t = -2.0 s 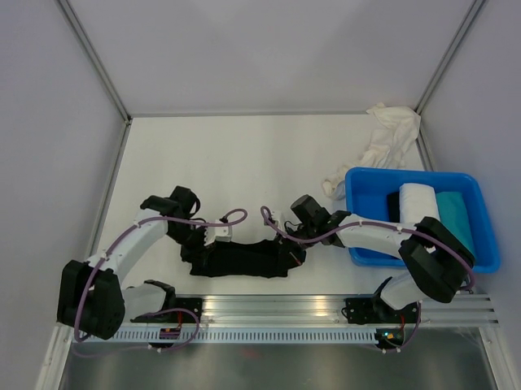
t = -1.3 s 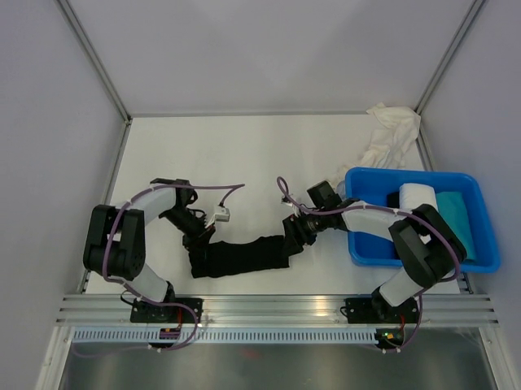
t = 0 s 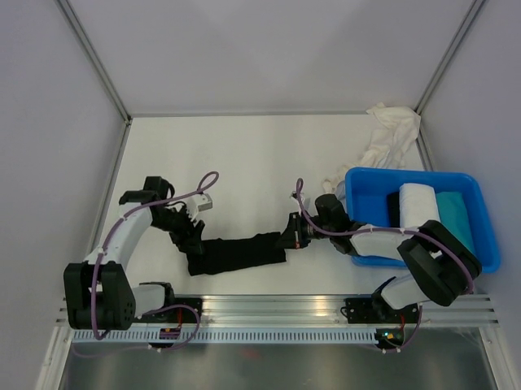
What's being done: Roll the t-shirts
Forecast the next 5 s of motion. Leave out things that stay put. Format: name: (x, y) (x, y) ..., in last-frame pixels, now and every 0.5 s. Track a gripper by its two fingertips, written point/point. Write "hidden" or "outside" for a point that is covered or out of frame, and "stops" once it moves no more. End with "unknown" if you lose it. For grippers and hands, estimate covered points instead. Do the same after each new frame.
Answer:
robot's left gripper: (198, 239)/(204, 251) (201, 249)/(202, 250) (203, 243)/(203, 243) (205, 242)/(205, 242) (203, 241)/(204, 242) (193, 217)/(202, 225) (188, 250)/(197, 260) (198, 261)/(198, 261) (197, 259)/(198, 261) (188, 246)/(195, 258) (190, 230)/(201, 240)
robot's right gripper: (274, 246)/(274, 246) (278, 257)/(278, 257) (281, 252)/(281, 252) (286, 245)/(288, 245) (284, 222)/(295, 217) (273, 225)/(287, 214) (276, 240)/(288, 235) (281, 236)/(281, 236) (286, 234)/(287, 234) (288, 220)/(294, 218) (255, 256)/(260, 246)

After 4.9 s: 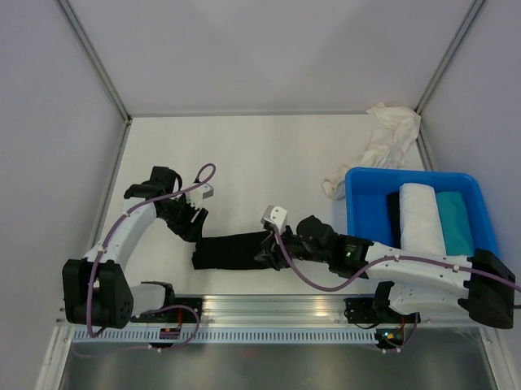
black t-shirt: (243, 250) (243, 250) (243, 250) (243, 250) (243, 249) (247, 246) (256, 242) (269, 242) (285, 243) (299, 238) (300, 228)
robot's left gripper: (190, 230)/(201, 240) (172, 239)/(187, 250) (141, 243)/(169, 252) (140, 246)/(168, 254) (140, 246)/(168, 254) (141, 245)/(169, 254) (146, 244)/(173, 253) (151, 235)/(176, 246) (153, 233)/(177, 244) stops
robot's right gripper: (256, 256)/(261, 244) (251, 236)/(266, 211) (235, 232)/(250, 207) (239, 272)/(243, 245) (238, 266)/(239, 239) (243, 256)/(247, 232) (247, 245)/(252, 236) (264, 242)/(271, 236) (276, 242)/(283, 238) (292, 236)/(299, 233) (293, 226)/(301, 223)

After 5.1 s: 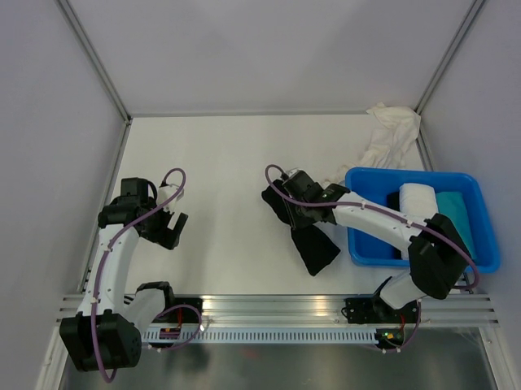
black t-shirt: (300, 227) (324, 186) (378, 179) (378, 209) (371, 216) (366, 221) (363, 222) stops
robot's left gripper: (153, 230)/(177, 242) (156, 228)/(179, 241) (159, 224)/(182, 236) (161, 225)/(184, 238) (161, 223)/(184, 236) (162, 223)/(184, 236) (161, 220)/(183, 233) (159, 217)/(182, 230) (155, 217)/(178, 230) (151, 215)/(176, 228) (150, 215)/(174, 228)
robot's right gripper: (293, 223)/(300, 221) (315, 176)/(323, 175) (377, 176)/(386, 176) (368, 205)/(377, 206) (360, 218)/(368, 219) (357, 226)/(366, 228) (354, 208)/(374, 210) (379, 200)/(379, 200) (368, 202)/(368, 202) (383, 193)/(383, 193) (372, 194)/(372, 194)

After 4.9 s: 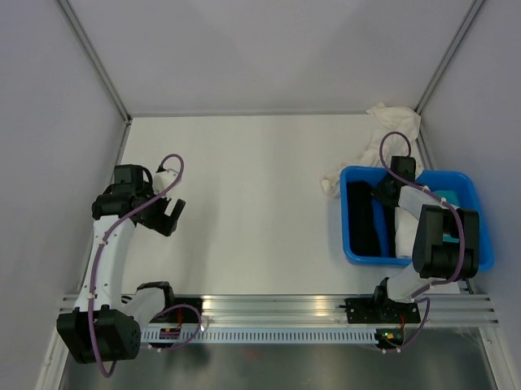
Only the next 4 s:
robot's right gripper: (375, 197)/(375, 197) (372, 194)/(372, 194) (384, 203)/(384, 203) (374, 231)/(374, 231) (378, 218)/(378, 218) (373, 196)/(373, 196) (377, 184)/(378, 185) (419, 163)/(447, 181) (420, 181)/(451, 197)

